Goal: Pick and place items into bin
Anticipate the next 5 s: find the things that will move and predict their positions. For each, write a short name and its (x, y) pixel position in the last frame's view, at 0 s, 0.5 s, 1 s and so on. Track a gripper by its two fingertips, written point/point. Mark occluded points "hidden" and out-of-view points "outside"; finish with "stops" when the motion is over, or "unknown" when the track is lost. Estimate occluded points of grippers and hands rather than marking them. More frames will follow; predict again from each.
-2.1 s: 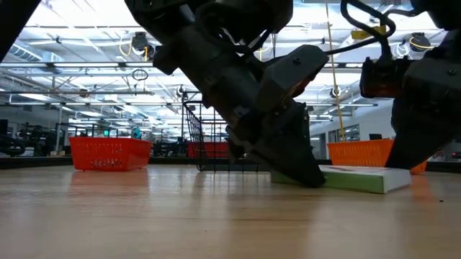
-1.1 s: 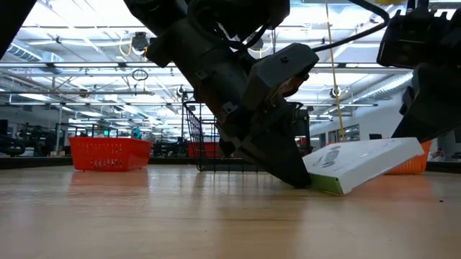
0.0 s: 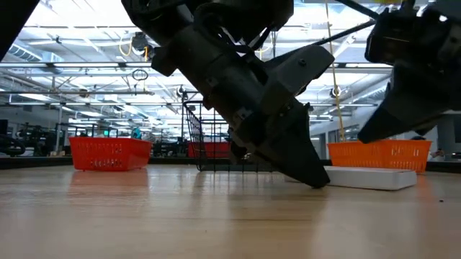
white and green Acer card reader box: (353, 178) (352, 178) (355, 178) (366, 174) (370, 162) (365, 153) (350, 149) (385, 180) (380, 180) (372, 177) (369, 176)
robot's left gripper: (322, 188)/(322, 188) (324, 180)/(325, 180) (319, 181)/(319, 181) (314, 188)/(315, 188) (313, 191)/(315, 191) (314, 192)/(316, 191) (319, 191)/(320, 190) (324, 186)/(324, 186) (327, 179)/(328, 178) (326, 186)/(327, 185) (324, 190)/(324, 189)
robot's right gripper: (361, 138)/(361, 138) (367, 160)/(367, 160) (373, 177)/(373, 177) (373, 166)/(373, 166) (381, 144)/(381, 144) (372, 136)/(372, 136) (357, 126)/(357, 126) (379, 163)/(379, 163) (394, 185)/(394, 185) (372, 164)/(372, 164) (369, 155)/(369, 155)

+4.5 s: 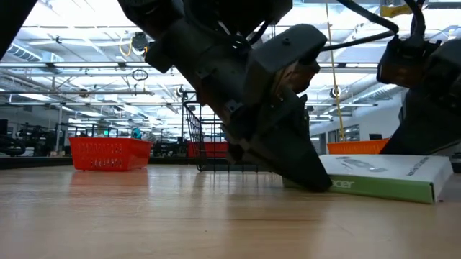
white and green Acer card reader box: (372, 177) (369, 176) (366, 172) (383, 157) (400, 143) (399, 143) (395, 140) stops
robot's left gripper: (326, 186)/(327, 185) (324, 190)/(324, 189) (325, 191)/(325, 190) (333, 180)/(335, 179) (367, 141)/(369, 139) (367, 136)/(369, 133) (362, 146)/(364, 143) (360, 148)/(363, 145) (359, 149)/(362, 145) (351, 159)/(353, 156) (342, 169)/(345, 166)
robot's right gripper: (372, 164)/(372, 164) (369, 155)/(369, 155) (367, 147)/(367, 147) (367, 133)/(367, 133) (375, 158)/(375, 158) (370, 165)/(370, 165) (363, 153)/(363, 153) (364, 154)/(364, 154) (361, 155)/(361, 155) (360, 153)/(360, 153) (364, 150)/(364, 150)

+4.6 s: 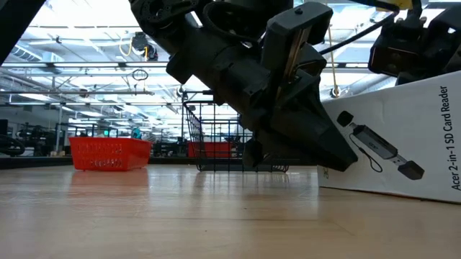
white and green Acer card reader box: (393, 140) (393, 140) (393, 140) (393, 140) (393, 140) (393, 140) (393, 140) (393, 140) (393, 140) (394, 131) (390, 103)
robot's left gripper: (349, 161)/(352, 158) (338, 173)/(341, 170) (329, 136)/(331, 133) (300, 35)/(300, 30) (210, 2)/outside (187, 23)/(185, 19) (185, 26)/(183, 22) (183, 31)/(181, 27) stops
robot's right gripper: (360, 153)/(360, 153) (367, 143)/(367, 143) (385, 103)/(385, 103) (382, 53)/(382, 53) (359, 3)/(359, 5) (344, 0)/(342, 40) (346, 28)/(355, 56) (359, 68)/(370, 89) (370, 100)/(377, 117) (378, 117)/(380, 121) (382, 85)/(383, 86)

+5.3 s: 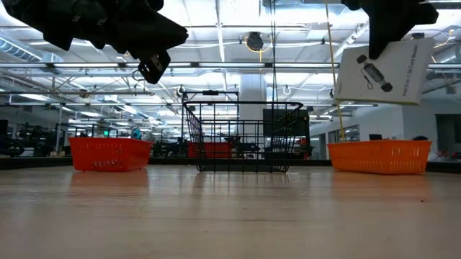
white and green Acer card reader box: (382, 73) (367, 82) (368, 115) (372, 137) (377, 147) (377, 157) stops
robot's left gripper: (187, 35)/(186, 32) (186, 34)/(184, 30) (186, 34)/(184, 30) (185, 35)/(184, 31) (185, 35)/(184, 31) (187, 37)/(186, 34) (187, 41)/(186, 38) (190, 44)/(189, 40) (192, 46)/(191, 42) stops
robot's right gripper: (373, 61)/(375, 62) (362, 70)/(364, 70) (361, 116)/(363, 117) (366, 127)/(371, 128) (362, 125)/(376, 129) (351, 114)/(364, 120) (351, 98)/(359, 107) (365, 60)/(360, 83) outside/(460, 131) (443, 52)/(428, 88) outside

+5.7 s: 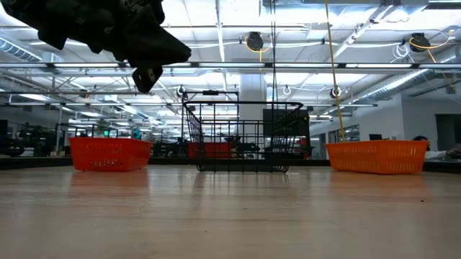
white wall charger: hidden hidden hidden (438, 201) (380, 200) (380, 200) (380, 200) (380, 200) (380, 200) (361, 195) (358, 182)
robot's left gripper: (191, 54)/(191, 51) (192, 56)/(191, 53) (191, 58)/(190, 54) (189, 58)/(188, 55) (189, 60)/(189, 57) (184, 52)/(183, 48) (165, 36)/(164, 36) (179, 42)/(178, 40) stops
robot's right gripper: outside outside outside outside outside/(441, 188) (446, 162)/(392, 171) (460, 161)/(407, 175) (424, 139)/(423, 140) (385, 99)/(385, 99) (370, 167)/(370, 167) (361, 179)/(361, 179)

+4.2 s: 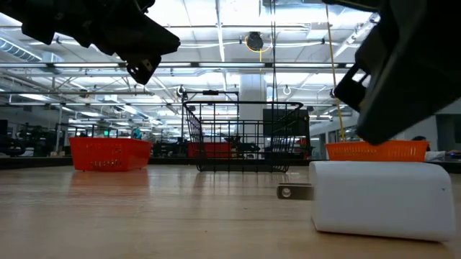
white wall charger: (380, 200) (349, 192) (364, 175) (367, 175) stops
robot's left gripper: (179, 43)/(177, 40) (179, 45)/(177, 41) (179, 45)/(177, 42) (178, 47)/(177, 44) (177, 50)/(176, 46) (177, 50)/(176, 46) (178, 50)/(176, 47) (178, 54)/(177, 50) (178, 57)/(176, 53) stops
robot's right gripper: (374, 126)/(373, 126) (366, 191)/(366, 191) (364, 151)/(364, 151) (365, 113)/(357, 120) (366, 96)/(353, 129) (354, 99)/(348, 132) (372, 137)/(361, 156) (371, 147)/(359, 158) (366, 147)/(349, 154) (384, 196)/(361, 187) (366, 188)/(354, 182)

